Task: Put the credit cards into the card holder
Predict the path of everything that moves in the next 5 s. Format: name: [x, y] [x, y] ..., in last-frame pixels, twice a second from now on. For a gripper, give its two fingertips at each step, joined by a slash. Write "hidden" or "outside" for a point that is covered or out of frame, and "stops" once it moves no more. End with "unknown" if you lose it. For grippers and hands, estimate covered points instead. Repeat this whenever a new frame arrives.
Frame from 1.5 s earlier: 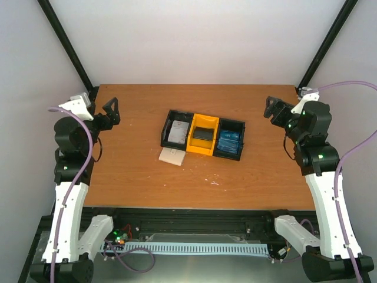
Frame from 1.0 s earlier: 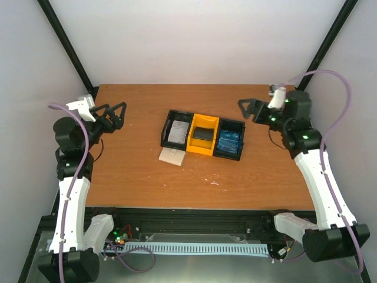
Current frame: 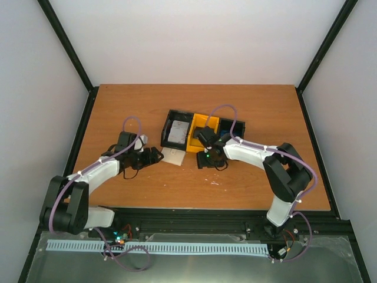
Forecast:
beige card holder: [172, 156] [172, 156] [172, 156] [178, 158] [180, 158] [181, 160] [183, 161] [184, 161] [186, 160] [190, 156] [192, 154]
robot's left gripper: [151, 161]/[163, 156] [154, 160]/[164, 157] [160, 153]/[166, 152] [169, 165]/[171, 164] [167, 152]/[176, 149] [171, 157]/[177, 155] [175, 161]/[178, 160] [177, 162]/[178, 162] [177, 165]/[178, 165] [176, 165]/[178, 164] [175, 151]/[186, 149]
robot's right gripper: [198, 165]/[211, 164] [193, 154]/[204, 154] [185, 153]/[196, 154] [188, 155]/[199, 156] [196, 157]/[206, 159] [195, 158]/[206, 160] [190, 161]/[199, 164] [186, 160]/[193, 164] [182, 162]/[186, 164] [190, 159]/[190, 159] [194, 156]/[194, 156]

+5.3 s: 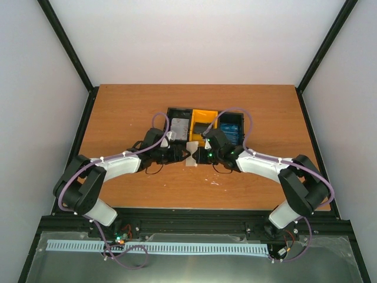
beige card holder: [192, 154] [191, 154] [193, 155] [192, 152] [192, 146] [189, 151] [186, 158] [181, 167] [181, 172] [184, 172] [186, 173]
robot's left gripper: [181, 157]/[190, 154] [181, 157]/[191, 155] [184, 156]/[189, 154] [171, 159]/[176, 158] [173, 150]/[185, 148] [175, 148]/[179, 148] [177, 152]/[177, 152] [178, 165]/[179, 165] [183, 166]/[183, 165] [181, 166]/[182, 165] [162, 171]/[170, 166]
robot's right gripper: [193, 156]/[194, 156] [192, 156]/[192, 156] [193, 157]/[193, 157] [194, 154]/[195, 154] [197, 146]/[197, 146] [191, 150]/[191, 150] [191, 151]/[198, 151] [194, 164]/[203, 165] [198, 165]/[203, 166] [191, 170]/[195, 170] [176, 171]/[181, 171]

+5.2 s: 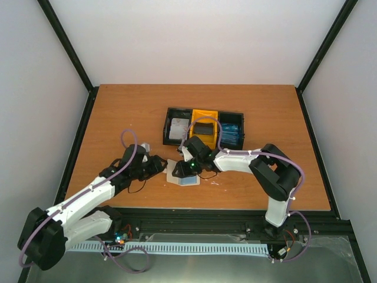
beige card holder: [183, 173] [181, 173] [182, 173] [182, 173] [187, 172] [192, 172] stops
robot's left gripper: [158, 167]/[167, 162] [162, 167]/[167, 164] [169, 170]/[172, 168] [170, 175]/[173, 173] [170, 175]/[174, 173] [170, 173]/[174, 172] [167, 164]/[173, 163] [156, 152]/[165, 147] [151, 142]/[160, 136] [152, 145]/[162, 138] [152, 145]/[162, 139]
robot's right gripper: [173, 175]/[177, 174] [174, 174]/[178, 174] [175, 173]/[179, 172] [185, 169]/[189, 169] [191, 171]/[196, 170] [197, 168]/[204, 166] [197, 133]/[205, 131] [201, 127]/[207, 121] [200, 130]/[204, 122] [200, 133]/[204, 126] [200, 127]/[204, 121]

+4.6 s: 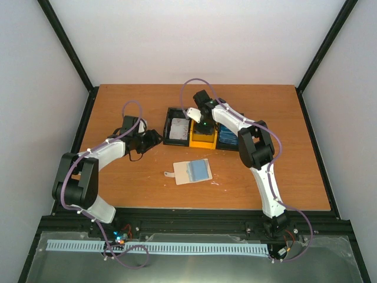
robot's left gripper: [152, 145]/[162, 138] [152, 145]/[162, 139] [153, 143]/[163, 137] [155, 142]/[166, 136] [160, 140]/[171, 137] [157, 138]/[165, 136] stops
robot's right gripper: [200, 132]/[204, 124] [201, 127]/[204, 120] [200, 129]/[204, 122] [200, 129]/[203, 122] [200, 126]/[202, 121] [200, 122]/[202, 118] [201, 119]/[203, 115] [197, 124]/[201, 117] [199, 126]/[202, 118] [202, 123]/[204, 117] [202, 122]/[205, 115]

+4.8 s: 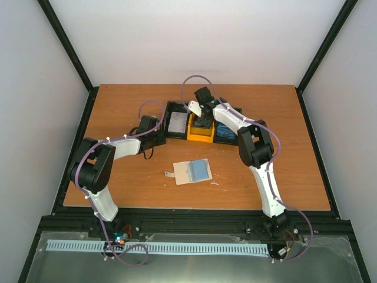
black and yellow three-bin card tray: [203, 123] [202, 122] [202, 120] [202, 118] [204, 114] [204, 113] [205, 109] stops
black credit card: [202, 123] [202, 121] [201, 120] [202, 118] [203, 116] [204, 115] [204, 113] [205, 111] [205, 109] stops
robot's left gripper: [157, 138]/[164, 136] [157, 137]/[164, 136] [157, 140]/[163, 139] [156, 140]/[163, 139] [156, 140]/[163, 139] [156, 140]/[163, 139] [156, 140]/[163, 139] [156, 140]/[163, 139] [156, 140]/[163, 139] [155, 126]/[168, 122] [165, 109]/[170, 108]
robot's right gripper: [203, 121]/[206, 115] [201, 124]/[204, 117] [201, 120]/[204, 115] [202, 116]/[205, 111] [205, 112]/[205, 111] [205, 109]/[206, 108] [206, 108]/[206, 107] [205, 107]/[205, 107] [207, 98]/[207, 98] [220, 83]/[230, 80] [219, 90]/[229, 90]

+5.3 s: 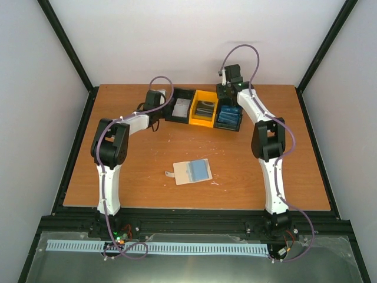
black and yellow three-bin card tray: [204, 109] [204, 121] [204, 133] stops
black credit card: [204, 108] [205, 120] [206, 131] [206, 131] [206, 129] [206, 129] [207, 128] [209, 122] [212, 116] [212, 116] [206, 119]
robot's left gripper: [167, 109]/[169, 109] [166, 120]/[168, 120] [167, 129]/[169, 129] [167, 129]/[170, 129] [167, 129]/[169, 129] [167, 129]/[169, 129] [167, 129]/[169, 129] [166, 129]/[175, 129] [165, 116]/[177, 115] [181, 123]/[190, 120] [193, 118]/[198, 115]
robot's right gripper: [217, 91]/[226, 90] [206, 117]/[212, 111] [203, 130]/[207, 123] [205, 133]/[209, 126] [205, 127]/[208, 122] [205, 122]/[207, 119] [207, 124]/[208, 122] [209, 119]/[209, 119] [213, 106]/[214, 106] [208, 119]/[208, 119] [204, 120]/[205, 120]

